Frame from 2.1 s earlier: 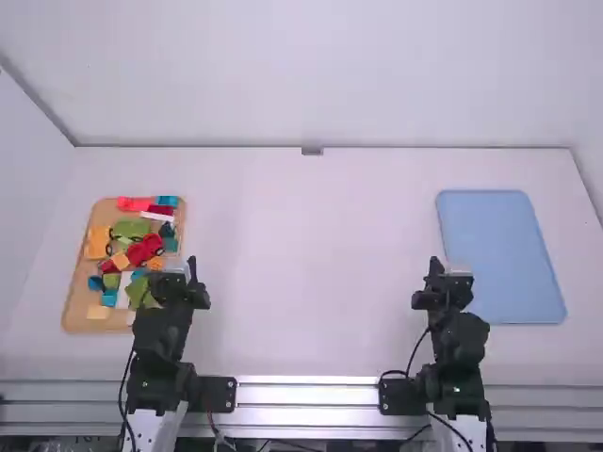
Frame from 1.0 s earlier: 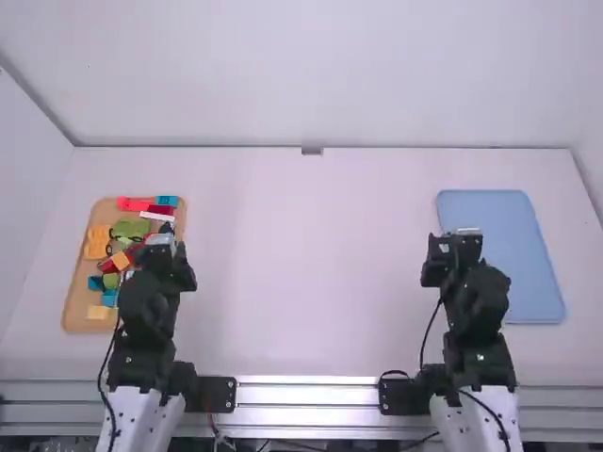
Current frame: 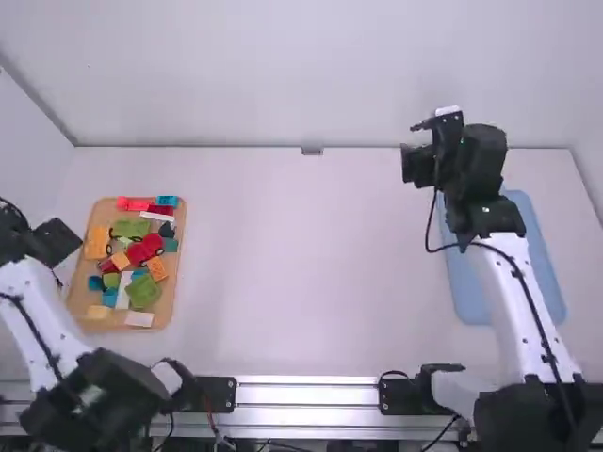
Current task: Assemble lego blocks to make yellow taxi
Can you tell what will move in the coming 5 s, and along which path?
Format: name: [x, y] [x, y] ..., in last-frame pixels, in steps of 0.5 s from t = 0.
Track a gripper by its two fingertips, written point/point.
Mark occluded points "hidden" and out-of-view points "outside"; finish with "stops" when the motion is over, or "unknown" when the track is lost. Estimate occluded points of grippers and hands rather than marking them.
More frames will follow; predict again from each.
yellow lego car base: [98, 242] [98, 242] [98, 242] [98, 242] [98, 242] [98, 242] [110, 233] [175, 201] [251, 238] [311, 270] [305, 274]
robot's left gripper: [31, 267]/[68, 238] [12, 246]/[56, 226] [77, 219]/[115, 222] [75, 248]/[105, 244] [82, 246]/[110, 242] [91, 255]/[115, 252] [92, 254]/[112, 251] [175, 201]/[191, 212] [291, 237]/[293, 257] [297, 260]/[299, 280] [292, 255]/[295, 289]
robot's right gripper: [403, 148]/[444, 138] [395, 130]/[440, 116] [394, 130]/[439, 116] [394, 130]/[439, 116] [394, 130]/[439, 116] [394, 129]/[439, 115] [395, 127]/[440, 113] [394, 131]/[439, 117] [394, 135]/[438, 121] stops

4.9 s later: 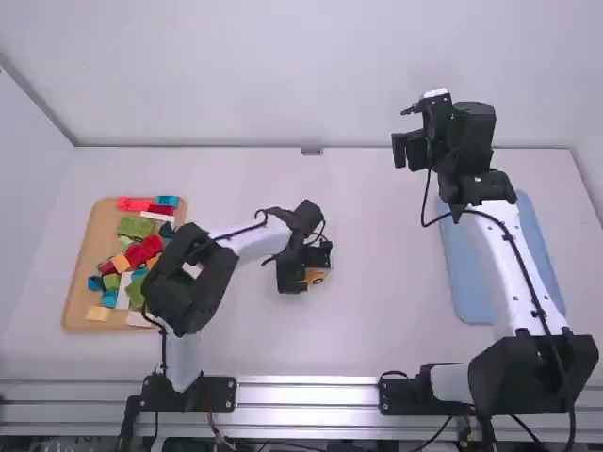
robot's left gripper: [293, 258]/[296, 292] [267, 216]/[282, 248] [156, 205]/[195, 204] [86, 247]/[121, 222] [83, 252]/[112, 227] [110, 257]/[126, 246] [111, 264]/[125, 255] stops

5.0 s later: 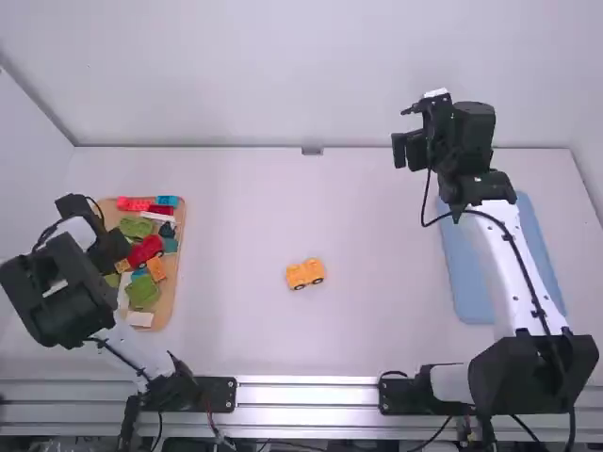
small yellow lego brick: [121, 263] [121, 263] [121, 263] [121, 263] hidden hidden hidden hidden hidden [273, 176] [289, 177]
robot's left gripper: [112, 263]/[123, 256] [118, 265]/[128, 259] [114, 269]/[128, 260] [113, 266]/[125, 259] [112, 272]/[126, 264] [113, 270]/[127, 263] [114, 270]/[127, 263] [117, 270]/[127, 265] [114, 232]/[125, 228] [237, 179]/[245, 186] [295, 181]/[298, 191]
robot's right gripper: [393, 136]/[438, 122] [393, 136]/[438, 122] [393, 136]/[438, 122] [393, 136]/[438, 123] [393, 136]/[438, 123] [393, 136]/[438, 123] [393, 136]/[438, 123] [393, 136]/[437, 122] [362, 136]/[398, 112] [308, 160]/[322, 130] [297, 184]/[294, 157]

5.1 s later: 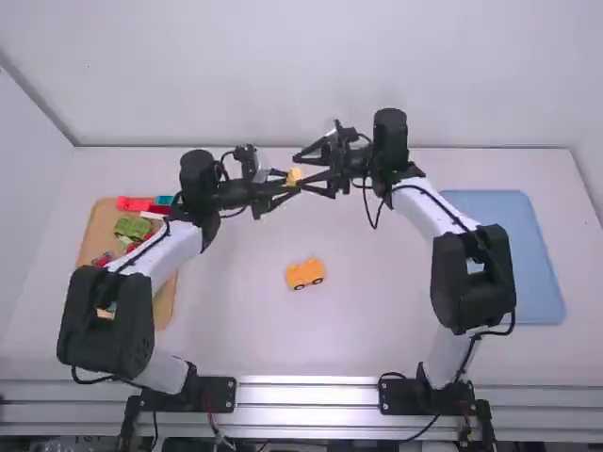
small yellow lego brick: [294, 177] [295, 174] [296, 173] [304, 156] [326, 186] hidden hidden hidden hidden hidden [351, 267]
robot's left gripper: [295, 178]/[298, 188] [295, 176]/[299, 186] [296, 175]/[299, 185] [289, 166]/[302, 197] [256, 175]/[285, 190] [246, 173]/[277, 187] [246, 175]/[277, 189] [246, 175]/[277, 189] [246, 175]/[277, 189] [246, 177]/[277, 189] [259, 196]/[283, 218]
robot's right gripper: [297, 184]/[294, 160] [294, 183]/[290, 167] [293, 181]/[291, 169] [294, 166]/[293, 157] [320, 173]/[327, 169] [349, 238]/[353, 230] [343, 261]/[344, 252] [342, 266]/[343, 257] [346, 288]/[349, 255] [334, 242]/[338, 205] [342, 222]/[352, 187]

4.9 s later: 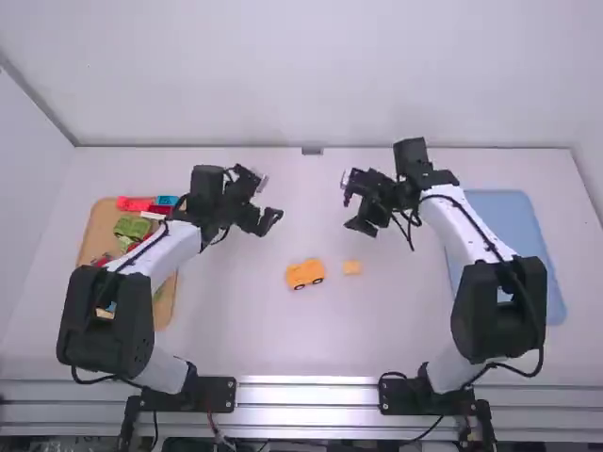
small yellow lego brick: [351, 267] [351, 267] [351, 267] [351, 267] [351, 267] [351, 266] [350, 265] [348, 261] [345, 253] [338, 244] [329, 232]
robot's left gripper: [253, 192]/[280, 211] [277, 215]/[290, 247] [286, 227]/[296, 262] [294, 235]/[302, 269] [295, 240]/[302, 273] [296, 245]/[304, 277] [293, 254]/[304, 286] [294, 259]/[304, 291] [301, 260]/[306, 281] [307, 257]/[309, 276] [308, 255]/[309, 275]
robot's right gripper: [346, 225]/[356, 190] [340, 244]/[345, 208] [350, 267]/[353, 231] [353, 280]/[353, 246] [349, 276]/[347, 256] [352, 271]/[351, 261] [352, 271]/[351, 261] [350, 268]/[349, 259] [347, 261]/[346, 252] [338, 252]/[336, 243] [338, 239]/[337, 230]

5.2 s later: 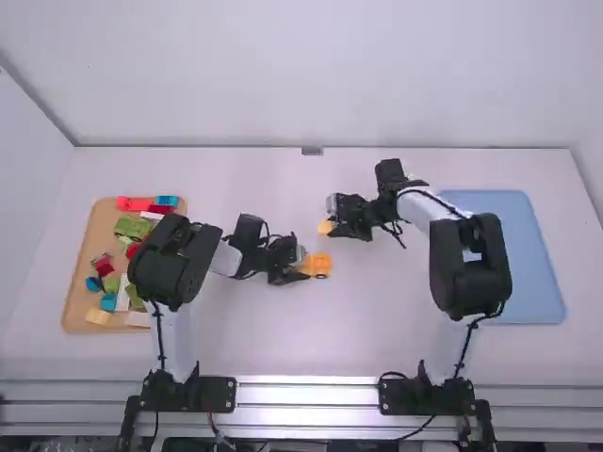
small yellow lego brick: [326, 227] [326, 254] [321, 263] stops
robot's left gripper: [308, 256]/[309, 276] [307, 256]/[309, 275] [307, 258]/[308, 277] [307, 259]/[308, 278] [307, 259]/[308, 279] [307, 259]/[308, 279] [307, 259]/[308, 279] [307, 258]/[308, 278] [306, 252]/[308, 278] [300, 250]/[304, 283] [229, 216]/[256, 239]
robot's right gripper: [330, 233]/[329, 223] [329, 260]/[329, 250] [325, 269]/[324, 259] [324, 271]/[324, 256] [327, 263]/[327, 253] [318, 264]/[318, 264] [316, 264]/[316, 264] [319, 267]/[319, 262] [330, 235]/[342, 199] [334, 242]/[351, 211] [334, 234]/[353, 203]

